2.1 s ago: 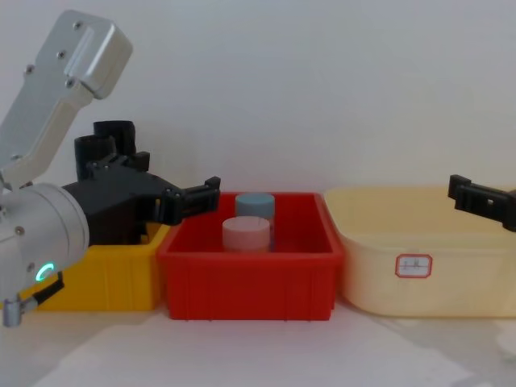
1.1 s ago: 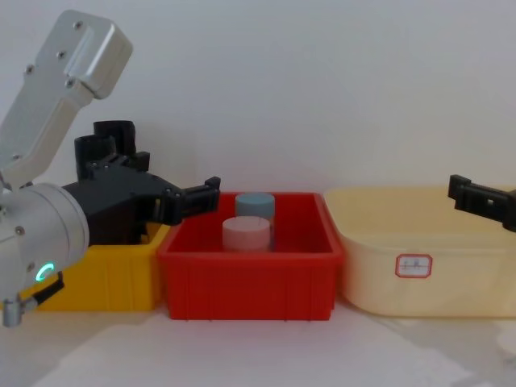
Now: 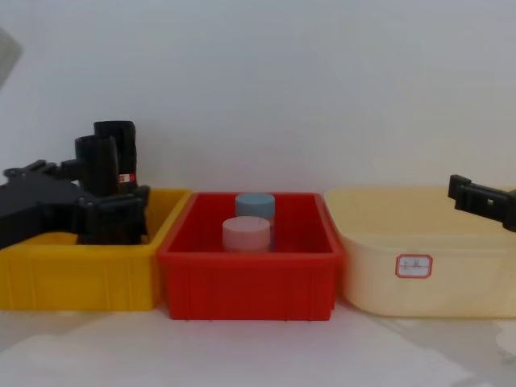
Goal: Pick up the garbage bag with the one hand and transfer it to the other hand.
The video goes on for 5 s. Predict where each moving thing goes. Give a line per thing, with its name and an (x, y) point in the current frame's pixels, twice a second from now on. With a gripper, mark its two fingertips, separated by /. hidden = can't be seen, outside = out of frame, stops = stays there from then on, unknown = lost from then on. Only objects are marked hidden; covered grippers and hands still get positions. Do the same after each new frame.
black garbage bag roll: (101, 211) (101, 211) (101, 211) (102, 211) (104, 211) (106, 210) (108, 198) (124, 110) (186, 51) (256, 81) (298, 82)
robot's left gripper: (80, 165)/(143, 192) (41, 167)/(101, 185) (40, 161)/(99, 173) (62, 161)/(119, 173) (78, 165)/(133, 177) (95, 168)/(128, 176) (103, 156)/(126, 162) (119, 69)/(140, 74) (178, 9)/(200, 12) (254, 43)/(275, 46) (296, 42)/(317, 45)
robot's right gripper: (453, 185)/outside (453, 184)/outside (453, 185)/outside (453, 185)/outside (453, 185)/outside (453, 185)/outside (447, 178)/outside (439, 112)/(503, 103) (450, 85)/(510, 71) (448, 110)/(503, 84) (423, 139)/(472, 109)

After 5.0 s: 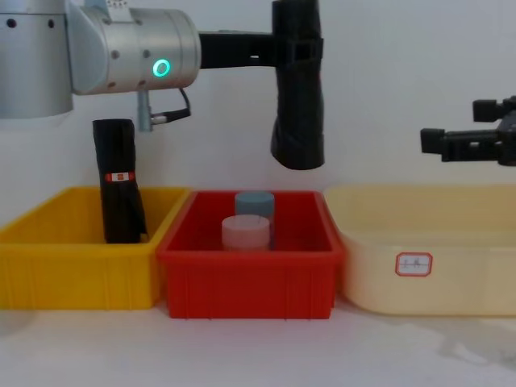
black garbage bag roll: (298, 82) (323, 90) (334, 94) (344, 98) (357, 102) (361, 101) (364, 100) (372, 104) (389, 114) (415, 146) (454, 212)
robot's left gripper: (296, 42)/(317, 45) (321, 48)/(344, 51) (332, 57)/(356, 58) (346, 59)/(370, 60) (357, 60)/(381, 60) (360, 58)/(385, 58) (363, 57)/(388, 57) (361, 57)/(391, 56) (344, 58)/(403, 57) (297, 56)/(358, 54) (245, 65)/(302, 63)
robot's right gripper: (423, 139)/(472, 109) (378, 137)/(426, 118) (340, 133)/(387, 120) (322, 130)/(369, 118) (317, 125)/(364, 116) (320, 130)/(367, 121) (326, 130)/(359, 124) (330, 131)/(356, 126) (345, 136)/(372, 131) (386, 165)/(413, 158) (424, 177)/(458, 168)

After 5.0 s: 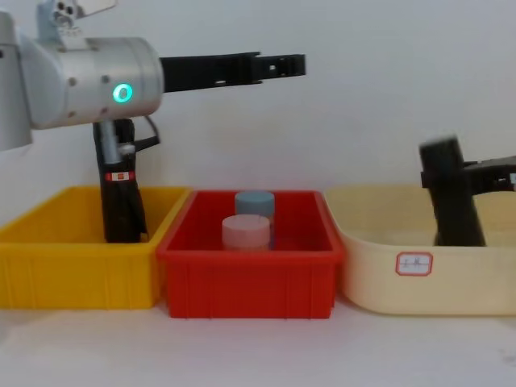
black garbage bag roll: (454, 212) (417, 235) (411, 239) stops
robot's left gripper: (245, 65)/(302, 63) (215, 71)/(270, 71) (201, 77)/(256, 77) (148, 107)/(204, 106) (102, 133)/(160, 131) (89, 141)/(148, 138) (84, 144)/(143, 141) stops
robot's right gripper: (424, 177)/(458, 168) (431, 180)/(482, 165) (428, 182)/(478, 166) (378, 195)/(424, 178) (353, 182)/(395, 160) (330, 160)/(369, 134) (295, 178)/(334, 155) (263, 199)/(301, 177) (237, 215)/(275, 193) (229, 230)/(267, 210) (233, 238)/(264, 222)

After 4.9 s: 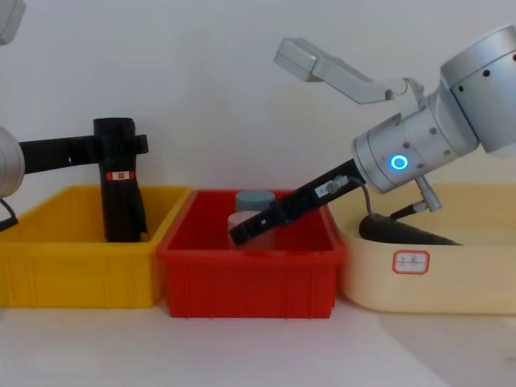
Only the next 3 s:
pink-lidded toothpick jar: (252, 252) (254, 247) (265, 186) (335, 116) (380, 234) (368, 243) (368, 243)
robot's right gripper: (232, 237)/(265, 220) (236, 233)/(260, 221) (251, 166)/(276, 158) (324, 96)/(352, 92) (383, 92)/(421, 86) (388, 87)/(432, 82) (371, 120)/(421, 119)

